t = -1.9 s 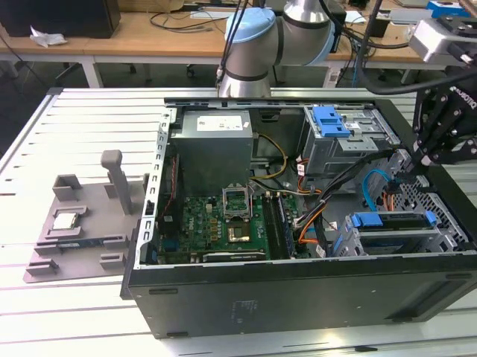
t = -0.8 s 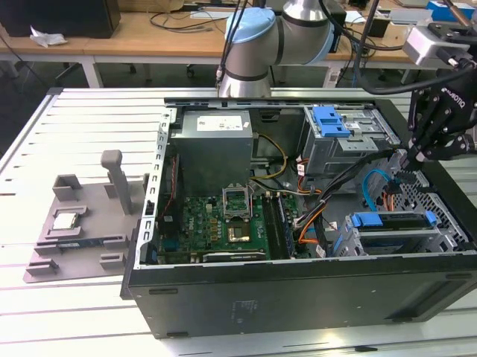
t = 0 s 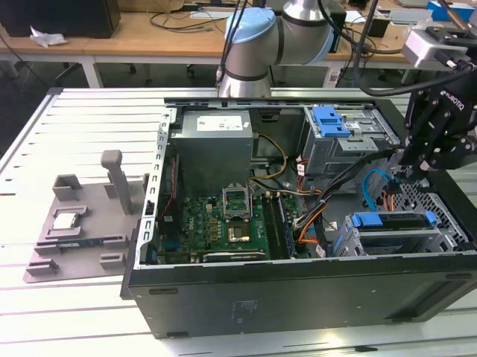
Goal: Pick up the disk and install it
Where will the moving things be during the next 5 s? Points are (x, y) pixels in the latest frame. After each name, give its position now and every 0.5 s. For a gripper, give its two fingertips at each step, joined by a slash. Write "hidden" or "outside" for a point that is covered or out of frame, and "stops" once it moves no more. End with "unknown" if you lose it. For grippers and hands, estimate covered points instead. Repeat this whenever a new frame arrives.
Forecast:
black power connector with red and orange wires: (396, 190) (396, 190) (396, 190) (395, 190) (394, 190) (395, 192) (397, 196) (398, 200) stops
gripper: (405, 166)/(413, 179) (406, 172)/(414, 185) (404, 174)/(413, 187) (404, 175)/(412, 187) (407, 179)/(409, 183) (407, 182)/(410, 186) (412, 192)/(415, 196) (416, 204)/(418, 208) (414, 207)/(416, 211) (407, 210)/(411, 218) (419, 191)/(422, 195)

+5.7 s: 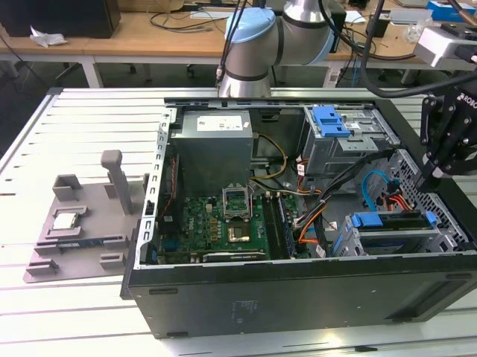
gripper: (424, 187)/(424, 188) (424, 187)/(424, 188) (419, 180)/(430, 194) (410, 175)/(419, 189) (390, 179)/(399, 193) (390, 180)/(399, 193) (394, 186)/(395, 186) (394, 186)/(395, 186) (391, 181)/(398, 192) (388, 185)/(395, 196) (388, 186)/(395, 197)

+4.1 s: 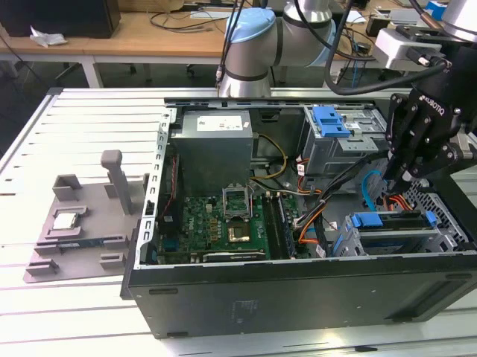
blue SATA data cable: (377, 187) (378, 187) (379, 188) (379, 189) (380, 191) (381, 193) (382, 195) stops
gripper: (390, 181)/(397, 192) (388, 186)/(395, 197) (388, 186)/(395, 197) (390, 190)/(392, 193) (391, 192)/(393, 196) (394, 201)/(396, 204) (395, 205)/(398, 208) (395, 208)/(398, 211) (396, 209)/(398, 212) (397, 210)/(400, 214) (400, 215)/(402, 218)

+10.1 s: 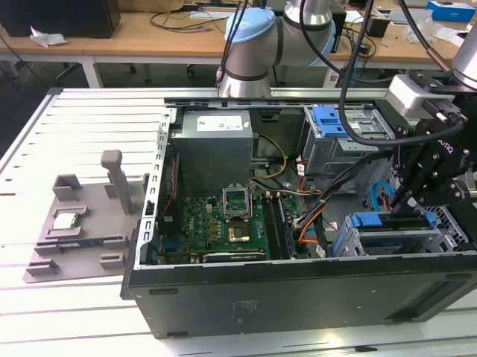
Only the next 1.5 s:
gripper: (398, 209)/(400, 212) (397, 206)/(402, 213) (406, 192)/(411, 199) (414, 186)/(415, 186)

